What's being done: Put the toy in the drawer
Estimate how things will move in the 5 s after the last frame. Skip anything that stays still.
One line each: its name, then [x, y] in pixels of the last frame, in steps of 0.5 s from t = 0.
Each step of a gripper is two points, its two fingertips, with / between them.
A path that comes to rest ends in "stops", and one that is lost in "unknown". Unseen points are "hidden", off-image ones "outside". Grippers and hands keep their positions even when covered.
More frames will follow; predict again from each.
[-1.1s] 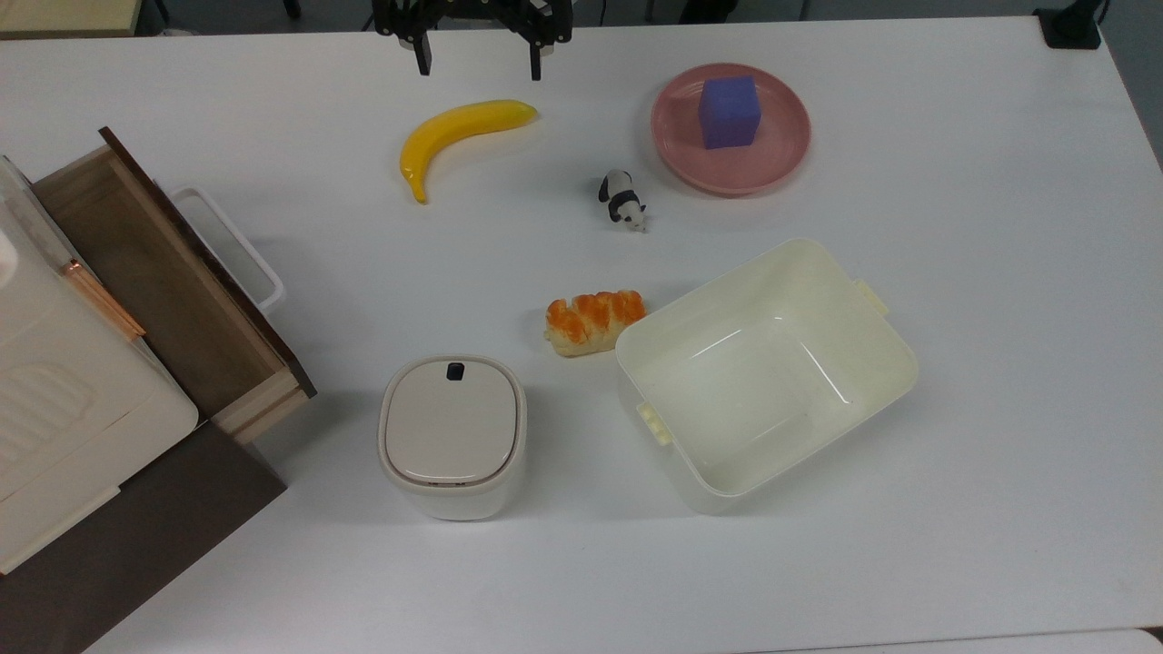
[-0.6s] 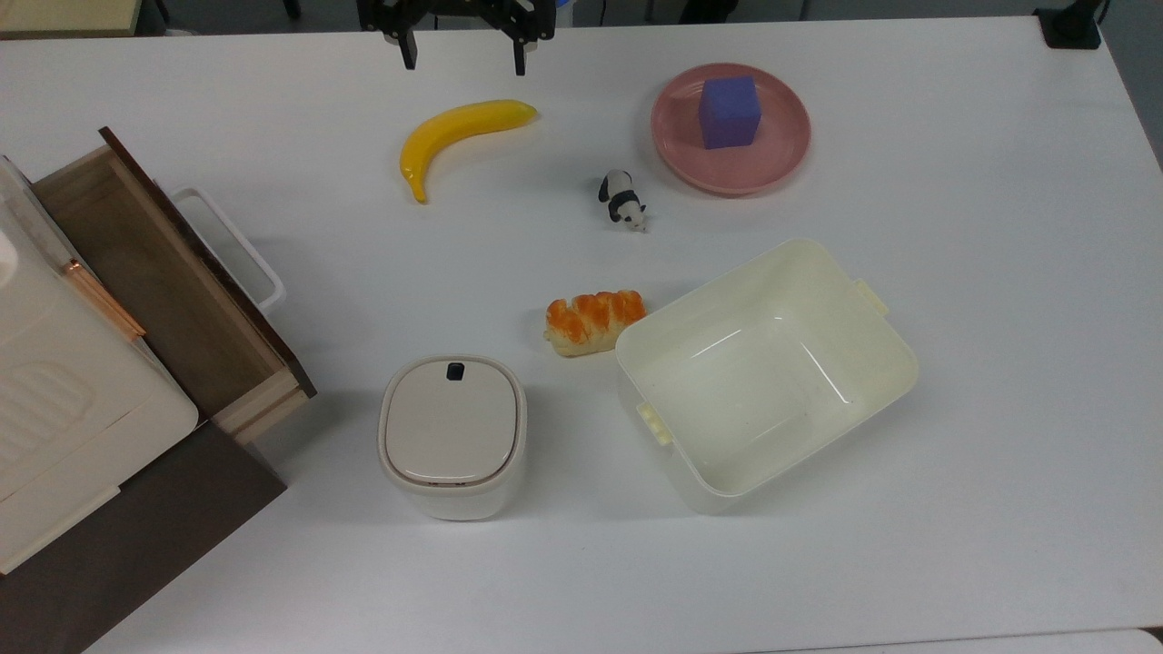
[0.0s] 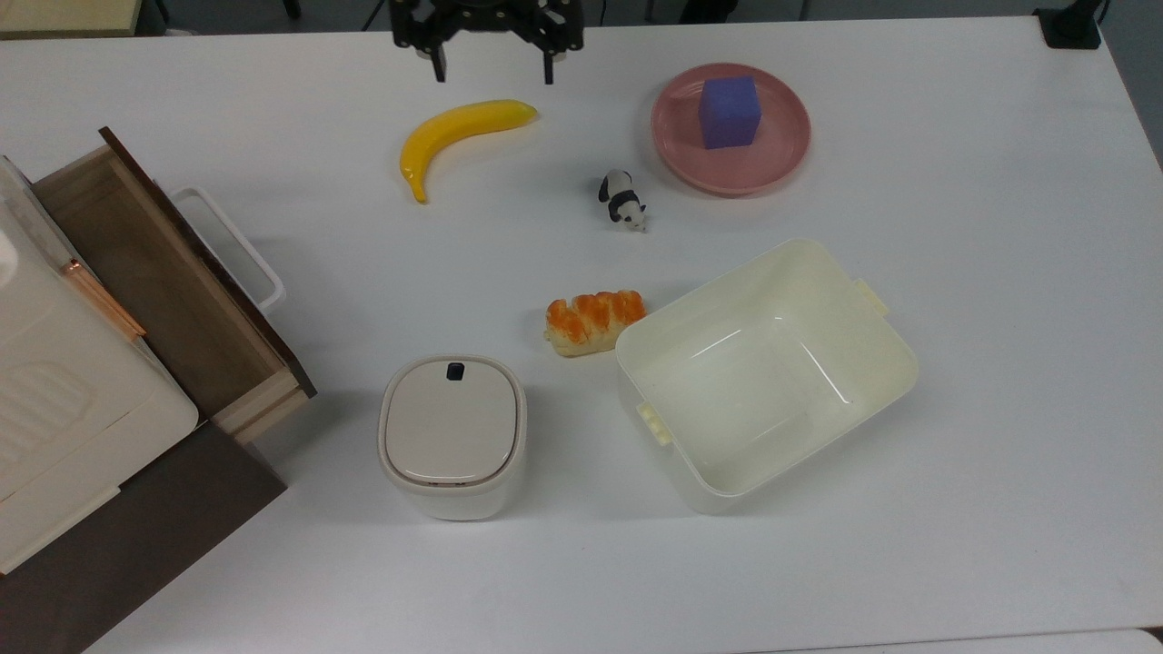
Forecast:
toy panda: [623, 200] [623, 200] [623, 200] [623, 200] hidden [551, 213] [417, 222] [230, 240] [190, 304] [212, 366] [215, 370]
gripper: [447, 74]/[545, 76] [529, 103]/[619, 96] [585, 172]/[665, 160] [591, 197]/[655, 181] [608, 206]/[637, 198] [553, 216]/[586, 210] [401, 226]/[439, 220] [209, 249]/[255, 243] [138, 262]/[203, 252] [157, 267]/[231, 260] [341, 259]/[420, 261]

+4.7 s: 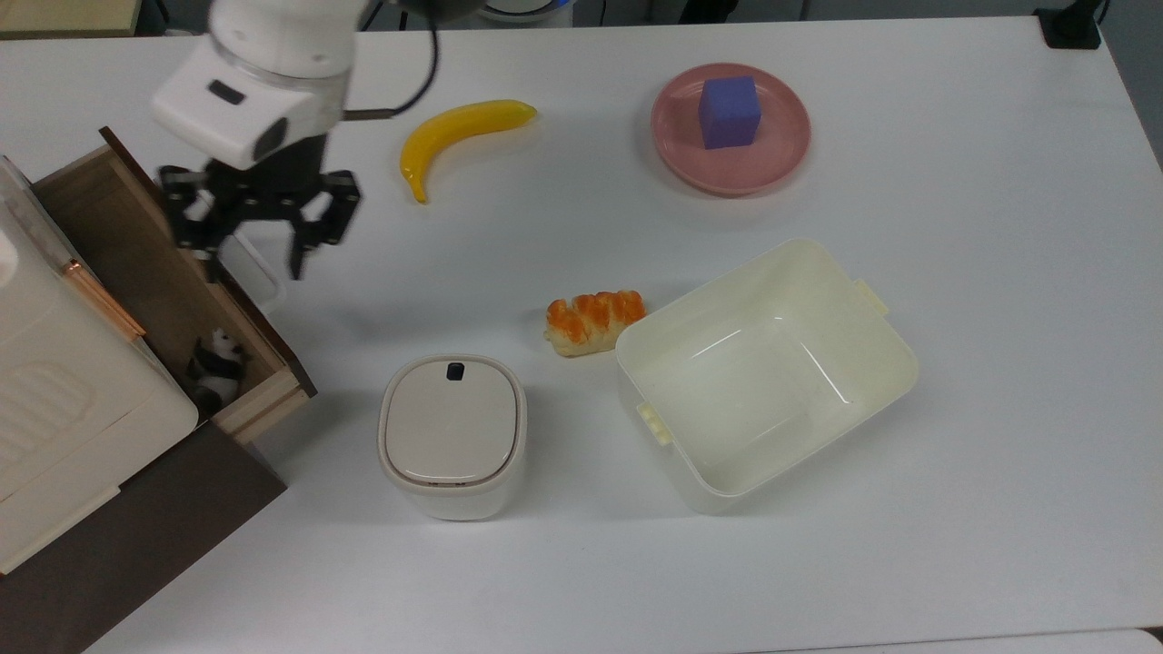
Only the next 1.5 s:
gripper: [218, 273]/[294, 272] [390, 200]/[483, 203] [434, 110]/[537, 119] [436, 55]/[538, 63]

